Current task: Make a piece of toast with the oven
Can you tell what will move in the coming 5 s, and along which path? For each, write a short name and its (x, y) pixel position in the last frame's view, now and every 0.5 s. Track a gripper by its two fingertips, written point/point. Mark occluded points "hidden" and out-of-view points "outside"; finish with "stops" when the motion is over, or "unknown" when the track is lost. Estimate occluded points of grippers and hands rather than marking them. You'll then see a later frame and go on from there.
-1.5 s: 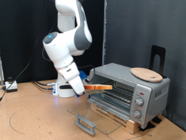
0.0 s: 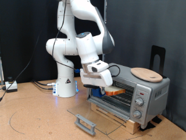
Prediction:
slice of bread: (112, 90) (113, 87) (114, 84) (117, 86) (114, 89) stops
black spatula with blue grip block: (99, 90) (101, 87) (103, 84) (103, 85) (96, 88) (90, 85) (85, 79) (87, 72) (89, 65) (95, 59) (101, 56)
gripper: (102, 93)/(97, 92) (104, 88)/(99, 87) (106, 86)/(101, 85) (106, 88)/(101, 87) (98, 91)/(93, 90) (91, 90)/(87, 88) (86, 84)/(82, 81) (90, 73)/(85, 72) (91, 67)/(86, 65) (98, 61)/(93, 59) (104, 57)/(98, 56)

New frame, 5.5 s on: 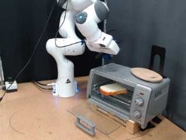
black spatula with blue grip block: (107, 55) (111, 58) (115, 61) (118, 63) stops
gripper: (111, 56)/(105, 55) (120, 61)/(115, 60) (125, 63)/(116, 61) (125, 54)/(115, 52) (121, 48)/(111, 47) (114, 53)/(106, 51) (103, 56)/(97, 54) (92, 59)/(86, 56) (90, 64)/(88, 57) (86, 68)/(89, 57) (79, 65)/(88, 53)

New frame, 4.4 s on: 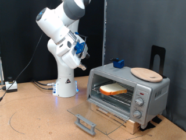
gripper: (85, 68)/(88, 58) (82, 66)/(91, 53) (68, 67)/(78, 55) (62, 79)/(72, 66) (62, 81)/(73, 68) (63, 83)/(74, 69) (65, 80)/(71, 64) (67, 85)/(72, 69) (65, 101)/(71, 85) (62, 113)/(69, 98) (66, 115)/(73, 100)

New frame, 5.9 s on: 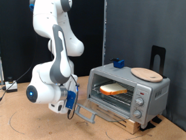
glass oven door with grey handle: (99, 111) (102, 104) (106, 97) (109, 94) (111, 92) stops
gripper: (74, 101)/(78, 87) (77, 90)/(80, 75) (81, 80)/(83, 65) (85, 74)/(87, 59) (87, 71)/(90, 58) (87, 75)/(91, 61) (86, 78)/(89, 63) (83, 83)/(87, 67) (90, 83)/(94, 68) (98, 91)/(103, 76) (103, 92)/(104, 75)

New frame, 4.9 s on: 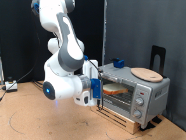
gripper: (101, 90)/(102, 73) (107, 98)/(108, 80) (110, 101)/(111, 84) (117, 112)/(118, 93) (116, 117)/(116, 99) (117, 121)/(117, 103) (118, 120)/(117, 103) (124, 123)/(124, 106) (133, 123)/(132, 106) (137, 123)/(136, 106) (137, 123)/(137, 106)

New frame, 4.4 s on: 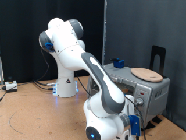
gripper: (136, 123)/(136, 106) (137, 123)/(137, 106) (137, 120)/(137, 109) (137, 118)/(137, 111) (137, 118)/(137, 111) (136, 120)/(136, 107) (136, 123)/(136, 106) (136, 123)/(136, 106) (135, 119)/(136, 111) (135, 116)/(135, 114) (135, 116)/(135, 114)

